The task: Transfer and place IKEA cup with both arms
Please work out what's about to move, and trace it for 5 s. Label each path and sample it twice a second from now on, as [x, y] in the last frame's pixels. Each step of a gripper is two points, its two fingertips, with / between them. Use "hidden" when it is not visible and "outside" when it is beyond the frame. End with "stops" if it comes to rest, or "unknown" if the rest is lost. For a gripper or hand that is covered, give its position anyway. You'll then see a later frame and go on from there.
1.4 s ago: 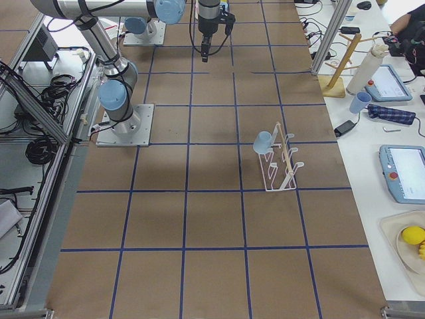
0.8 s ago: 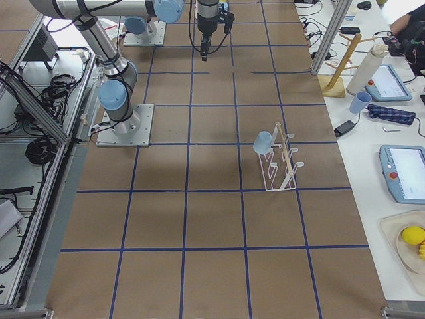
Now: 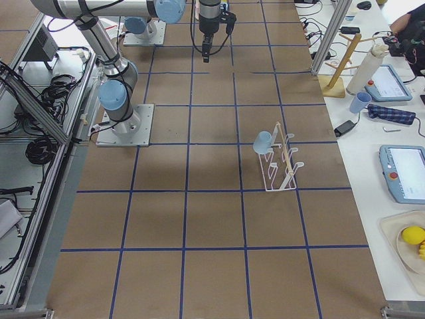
robot's right gripper: [210, 49]/[206, 63] [218, 59]/[217, 73] [231, 77]/[233, 92] [244, 96]/[248, 111] [254, 110]/[259, 126] [260, 119]/[266, 135] [260, 124]/[266, 139] [259, 128]/[265, 144] [260, 131]/[266, 147] [260, 132]/[265, 148] [261, 135]/[265, 146]

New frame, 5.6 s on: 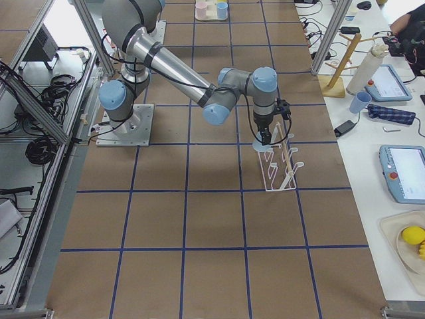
light blue cup: [262, 141] [261, 135] [258, 121] [250, 94] [240, 62] [233, 39] hidden hidden hidden hidden hidden
robot's left gripper: outside outside outside outside outside outside [222, 3]/outside stops
robot's right gripper: [261, 134]/[265, 145] [261, 127]/[264, 138] [256, 114]/[260, 124] [249, 85]/[254, 96] [240, 54]/[242, 66] [231, 21]/[231, 35] outside/[228, 5] outside stops

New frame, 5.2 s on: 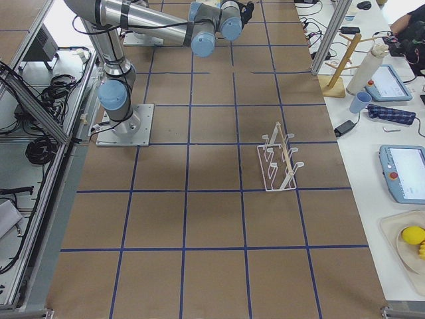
robot's left gripper: [224, 1]/outside outside outside outside outside outside [215, 3]/[216, 3] outside outside outside outside
robot's right gripper: outside outside outside outside/[226, 1] outside/[228, 4] outside/[240, 16] [241, 16]/[231, 35] [229, 36]/[218, 54] [218, 49]/[210, 63] [213, 50]/[208, 63] [214, 51]/[209, 64]

